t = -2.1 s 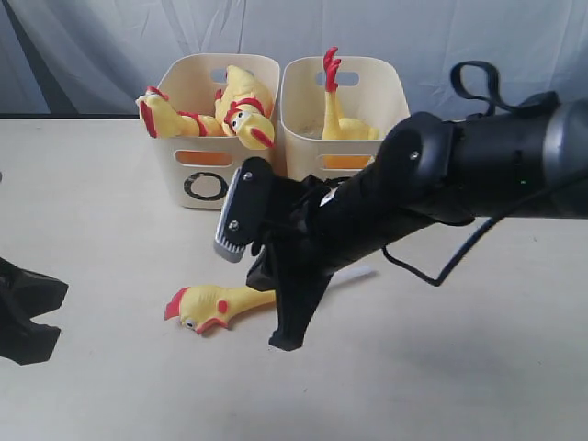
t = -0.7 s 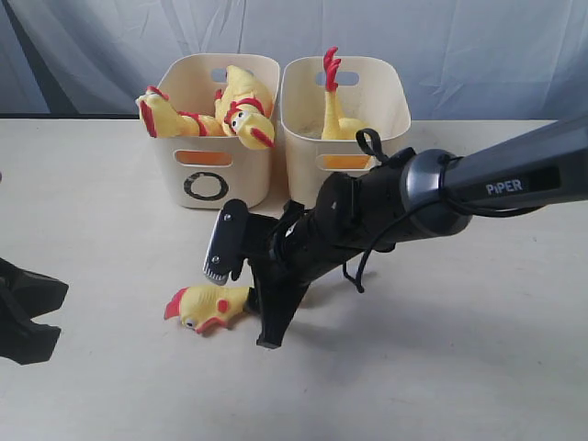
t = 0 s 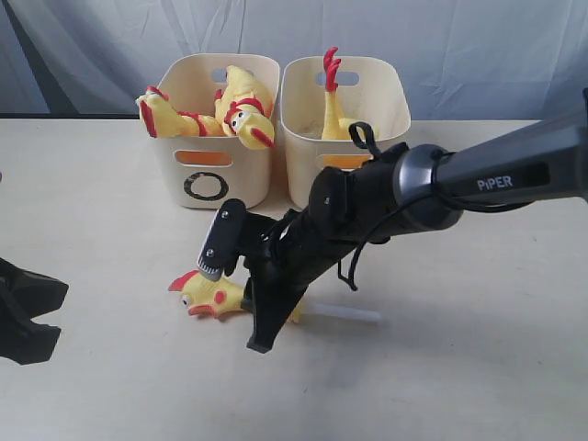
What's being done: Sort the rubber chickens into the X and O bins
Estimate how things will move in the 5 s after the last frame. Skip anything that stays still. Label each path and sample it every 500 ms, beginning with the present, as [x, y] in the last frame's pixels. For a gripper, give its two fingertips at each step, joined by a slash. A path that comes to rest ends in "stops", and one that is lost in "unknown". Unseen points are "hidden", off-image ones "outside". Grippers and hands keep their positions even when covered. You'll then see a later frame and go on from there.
rubber chicken head with white tube: [260, 304] [249, 289] [213, 243] [204, 140] [288, 40] [350, 11] hidden hidden [359, 48] [355, 78] [355, 92]
robot's left gripper: [63, 295]/[63, 295] [63, 295]/[63, 295] [63, 295]/[63, 295] [63, 295]/[63, 295] [61, 296]/[62, 296] [61, 313]/[62, 313] [61, 320]/[61, 320] [61, 323]/[62, 324] stops
robot's right gripper: [255, 309]/[259, 292] [255, 314]/[259, 299] [206, 255]/[214, 241] [175, 127]/[188, 111] outside outside outside outside [352, 30]/[366, 26] [346, 40]/[375, 31] [345, 39]/[376, 30]

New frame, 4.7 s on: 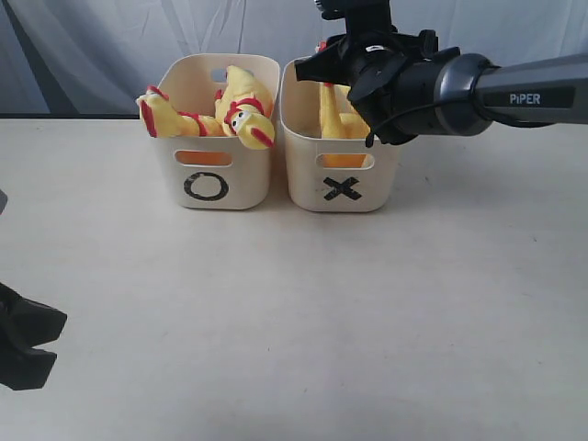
robot's left gripper: [62, 326]/[62, 326] [62, 326]/[62, 326] [61, 325]/[61, 326] [59, 324]/[60, 324] [64, 309]/[64, 310] [70, 287]/[70, 287] [64, 280]/[64, 280] outside outside stops
robot's right gripper: [345, 40]/[376, 31] [349, 19]/[382, 11] outside outside outside outside outside stops

